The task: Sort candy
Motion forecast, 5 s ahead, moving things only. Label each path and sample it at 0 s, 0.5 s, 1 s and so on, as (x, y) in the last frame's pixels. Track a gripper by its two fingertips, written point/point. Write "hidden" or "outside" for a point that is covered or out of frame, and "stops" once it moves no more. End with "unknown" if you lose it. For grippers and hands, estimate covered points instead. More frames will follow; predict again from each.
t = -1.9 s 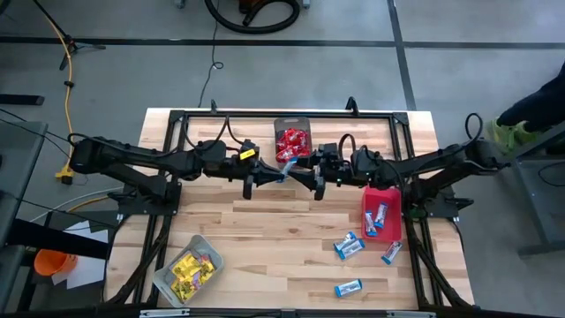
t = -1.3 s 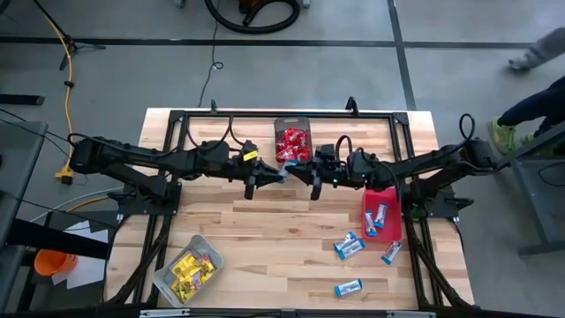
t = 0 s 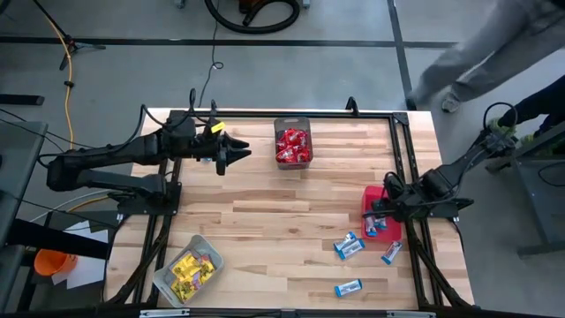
blue and white candy bar: (210, 154) (210, 154) (210, 154) (210, 154) hidden (210, 154) (211, 153) (226, 156) (247, 161) (269, 166) (283, 183)
robot's left gripper: (249, 146)/(251, 152) (249, 146)/(251, 152) (249, 146)/(251, 152) (252, 148)/(253, 157) (252, 147)/(255, 157) (212, 145)/(218, 146) (207, 147)/(213, 149) (213, 152)/(217, 154) (241, 139)/(241, 140) (276, 166)/(276, 167) (283, 170)/(283, 175)
robot's right gripper: (380, 211)/(380, 210) (376, 212)/(385, 210) (343, 198)/(344, 192) (295, 183)/(298, 172) (291, 170)/(294, 159) (292, 158)/(295, 147) (292, 161)/(296, 152) (291, 169)/(295, 159) (292, 161)/(294, 151) (292, 164)/(294, 154) (291, 172)/(294, 161)

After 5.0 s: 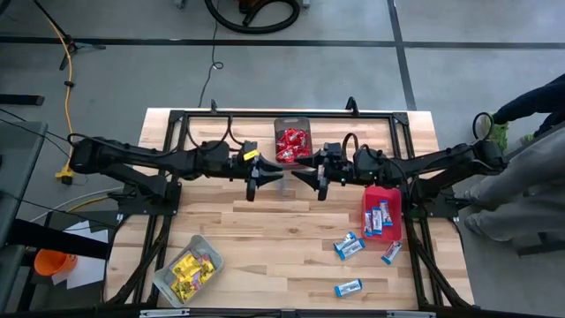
blue and white candy bar: (282, 182) (296, 194) (298, 193) (293, 186) (289, 180) (286, 176) (288, 179) (290, 181) (290, 180) hidden (382, 230)
robot's left gripper: (283, 169)/(283, 175) (278, 182)/(280, 188) (293, 185)/(297, 196) (289, 194)/(294, 204) (286, 191)/(286, 191) (277, 177)/(277, 177) (279, 181)/(279, 181) (279, 182)/(279, 182) (267, 173)/(267, 178) (242, 159)/(246, 167) (245, 161)/(249, 168)
robot's right gripper: (291, 172)/(294, 161) (293, 180)/(295, 169) (312, 166)/(314, 155) (313, 171)/(315, 160) (313, 174)/(315, 163) (296, 183)/(300, 175) (285, 188)/(291, 180) (286, 182)/(289, 178) (297, 175)/(297, 175) (367, 196)/(367, 196) (390, 223)/(391, 223)

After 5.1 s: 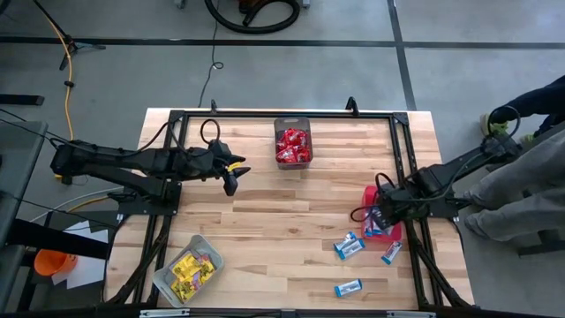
blue and white candy bar: (351, 249) (351, 249) (351, 249) hidden hidden hidden (310, 186) (320, 190) (356, 207) (382, 219) (385, 217)
robot's left gripper: (246, 160)/(250, 168) (246, 160)/(250, 168) (246, 160)/(250, 168) (246, 160)/(250, 168) (246, 160)/(250, 168) (246, 160)/(250, 168) (247, 160)/(251, 168) (256, 154)/(259, 162) (259, 157)/(262, 166) stops
robot's right gripper: (388, 224)/(390, 223) (376, 224)/(386, 218) (337, 254)/(340, 242) (342, 252)/(338, 237) (338, 247)/(335, 232) (330, 235)/(330, 234) (323, 202)/(324, 201) (292, 176)/(292, 176) (354, 207)/(354, 206) (374, 212)/(376, 211) (370, 212)/(378, 209)

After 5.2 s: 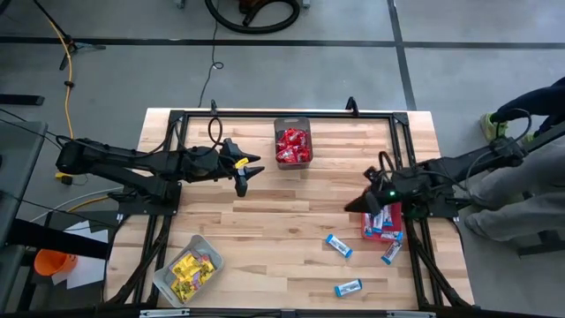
blue and white candy bar: (339, 246) (339, 246) hidden hidden hidden hidden hidden (360, 188) (370, 205) hidden hidden
robot's right gripper: (347, 209)/(350, 207) (337, 228)/(340, 217) (341, 239)/(345, 228) (339, 250)/(344, 240) (341, 251)/(345, 242) (340, 226)/(340, 225) (312, 177)/(312, 177) (330, 185)/(330, 185) (377, 212)/(377, 212) (381, 219)/(385, 217) (360, 223)/(366, 221)

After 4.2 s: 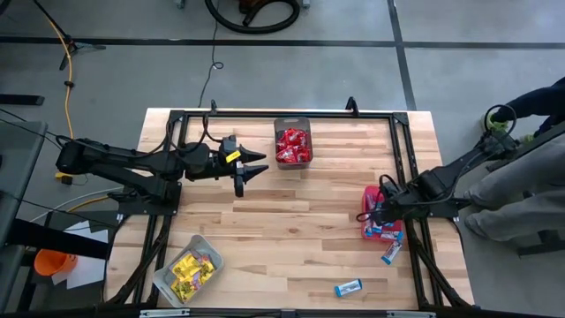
blue and white candy bar: (348, 288) (348, 288) (348, 288) (348, 288) (348, 288) hidden hidden hidden (379, 205) stops
robot's right gripper: (383, 219)/(383, 219) (382, 225)/(390, 222) (344, 213)/(341, 211) (343, 244)/(345, 232) (358, 290)/(356, 276) (352, 295)/(350, 282) (352, 285)/(352, 283) (358, 238)/(358, 238) (386, 206)/(386, 206) (384, 211)/(389, 210) (373, 205)/(380, 201)

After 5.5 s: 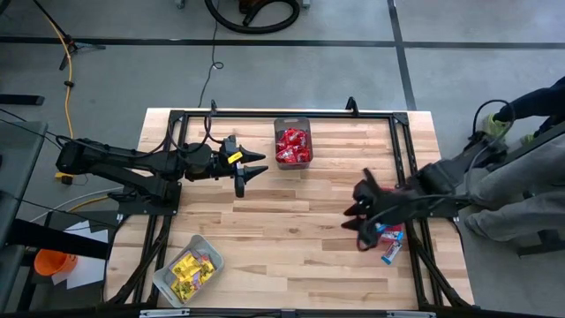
blue and white candy bar: (391, 253) (391, 253) (391, 253) hidden hidden hidden hidden (348, 280) (328, 207) (361, 183) (369, 182)
robot's right gripper: (344, 223)/(346, 213) (329, 211)/(333, 200) (353, 256)/(359, 249) (385, 270)/(397, 269) (383, 259)/(394, 258) (381, 259)/(392, 258) (386, 269)/(387, 269) (364, 299)/(364, 298) (326, 223)/(326, 222) (357, 193)/(357, 192) (365, 193)/(365, 192)

